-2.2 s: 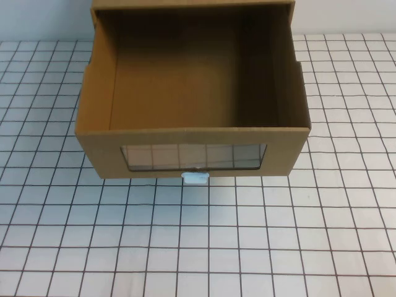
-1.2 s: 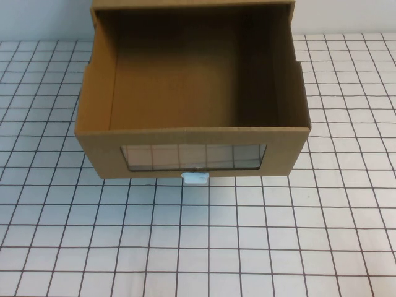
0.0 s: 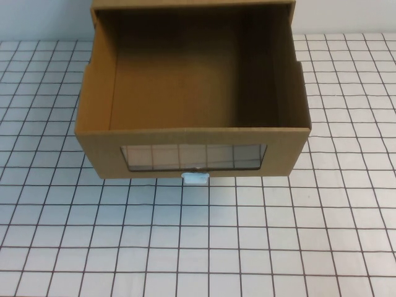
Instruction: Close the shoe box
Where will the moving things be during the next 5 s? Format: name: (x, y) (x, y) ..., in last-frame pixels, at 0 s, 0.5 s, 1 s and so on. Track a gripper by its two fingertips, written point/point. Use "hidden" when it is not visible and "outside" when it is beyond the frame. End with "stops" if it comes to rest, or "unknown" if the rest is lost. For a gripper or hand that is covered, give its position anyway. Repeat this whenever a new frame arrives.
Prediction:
brown cardboard shoe box drawer: (193, 93) (193, 93) (193, 93) (193, 93) (193, 93) (193, 94) (196, 96) (197, 92) (197, 79) (197, 67) (197, 62)
right gripper: outside outside outside outside (247, 88)/(249, 102) (170, 172)/(173, 181) (145, 206)/(148, 213) (140, 193)/(144, 200) (133, 158)/(136, 165) (127, 121)/(130, 127) (124, 99)/(128, 105)

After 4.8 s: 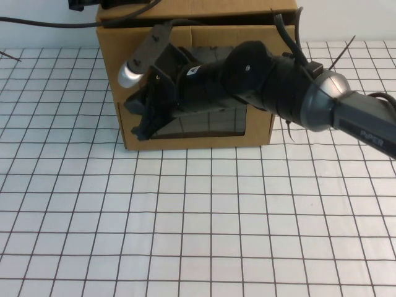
brown cardboard shoe box drawer: (197, 62) (197, 61) (196, 58) (196, 58) (196, 54) (195, 51) (195, 46) (194, 43) stops
left gripper: (150, 2)/(150, 0) (150, 2)/(150, 0) (149, 2)/(149, 0) (148, 2)/(148, 0) (148, 2)/(148, 0) (146, 1)/(146, 0) (139, 1)/(139, 0) outside outside outside outside
right gripper: (125, 102)/(128, 108) (124, 94)/(127, 101) (137, 86)/(140, 92) (169, 76)/(172, 82) (186, 61)/(190, 68) (188, 60)/(191, 67) (206, 36)/(208, 43) (254, 1)/(256, 6) outside outside outside

